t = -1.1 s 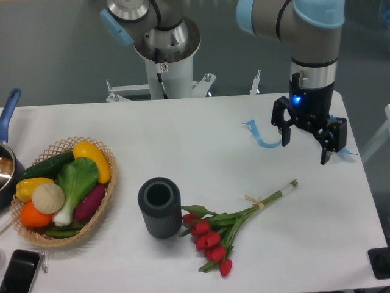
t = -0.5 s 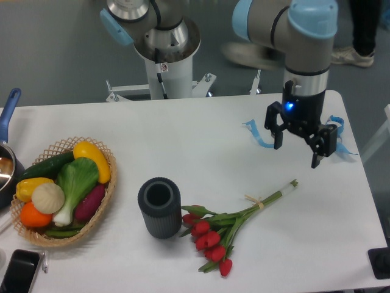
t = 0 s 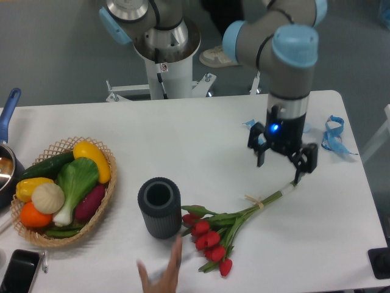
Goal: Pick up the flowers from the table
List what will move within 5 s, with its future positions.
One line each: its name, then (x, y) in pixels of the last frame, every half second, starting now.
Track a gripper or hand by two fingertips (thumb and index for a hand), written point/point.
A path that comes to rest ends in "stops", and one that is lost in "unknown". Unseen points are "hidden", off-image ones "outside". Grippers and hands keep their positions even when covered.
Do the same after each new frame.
bouquet of red tulips: (227, 227) (226, 226) (225, 225) (225, 225) (225, 225) (227, 228) (234, 234) (242, 240) (251, 246) (276, 236) (302, 205)
dark ribbed cylindrical vase: (160, 208) (146, 206) (136, 205) stops
human hand: (139, 262)/(179, 237) (123, 244)/(158, 223) outside outside outside outside outside outside outside outside outside
gripper: (297, 179)/(262, 164) (274, 206)/(244, 188) (262, 218)/(234, 199) (256, 223)/(230, 203) (251, 224)/(228, 205) (247, 223)/(233, 211) (249, 225)/(240, 218) (254, 227)/(247, 222) (268, 230)/(260, 225) (285, 222)/(275, 218) (305, 193)/(293, 189)

